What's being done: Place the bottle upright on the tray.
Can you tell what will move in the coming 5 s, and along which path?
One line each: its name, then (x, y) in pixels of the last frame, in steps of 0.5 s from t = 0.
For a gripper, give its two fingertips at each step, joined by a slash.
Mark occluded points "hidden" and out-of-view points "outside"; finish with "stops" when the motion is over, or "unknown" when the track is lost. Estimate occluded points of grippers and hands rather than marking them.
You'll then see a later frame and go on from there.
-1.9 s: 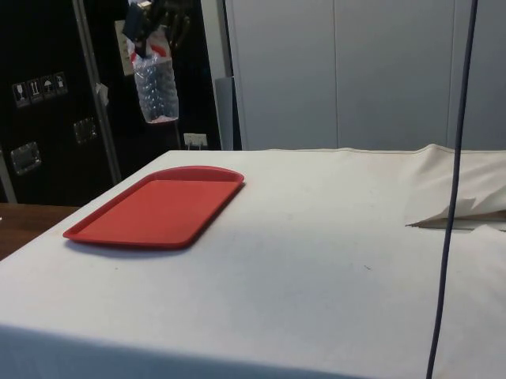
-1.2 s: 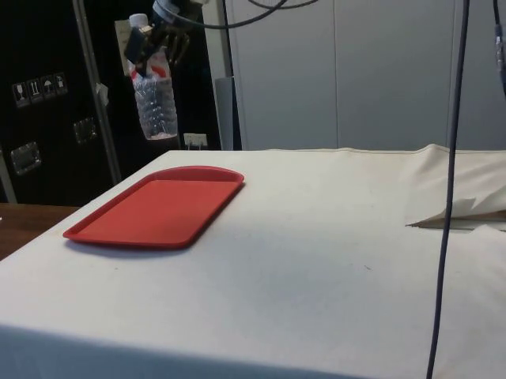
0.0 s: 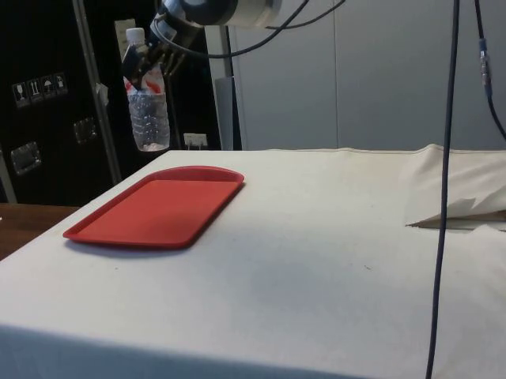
clear plastic bottle: (145, 93) (145, 99) (147, 104) (146, 110) (147, 121) (148, 129) (148, 137) (148, 145) (148, 152) (147, 156) (147, 157)
black robot gripper: (134, 87)/(149, 87) (133, 93)/(148, 93) (135, 99)/(149, 98) (135, 105)/(149, 105) (134, 117)/(148, 115) (134, 126)/(148, 124) (134, 133)/(148, 131) (134, 141)/(148, 139) (133, 148)/(148, 145) (132, 152)/(146, 149) (132, 153)/(146, 150)

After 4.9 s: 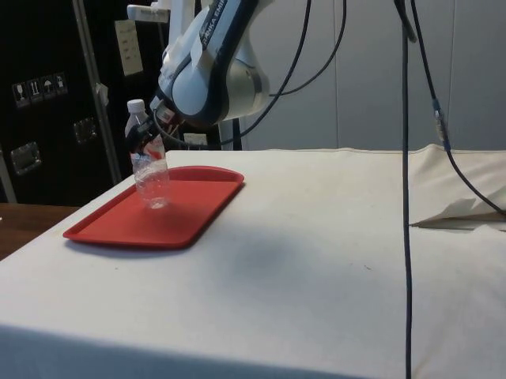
black robot gripper: (132, 152)/(146, 149) (133, 154)/(147, 151) (130, 155)/(152, 150) (130, 157)/(156, 149) (135, 157)/(161, 149) (134, 145)/(161, 139) (133, 133)/(161, 128) (132, 121)/(161, 118) (131, 110)/(161, 107) (131, 98)/(161, 97) (131, 91)/(162, 90)

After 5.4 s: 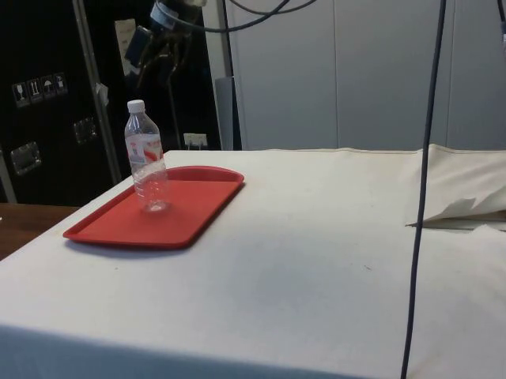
black robot gripper: (132, 86)/(164, 85) (140, 77)/(171, 78) (148, 69)/(178, 71) (156, 63)/(183, 67) (165, 58)/(187, 65) (173, 52)/(191, 62) (182, 46)/(197, 56) (193, 38)/(207, 44) (206, 28)/(219, 36) (215, 22)/(227, 33) (219, 23)/(230, 30)

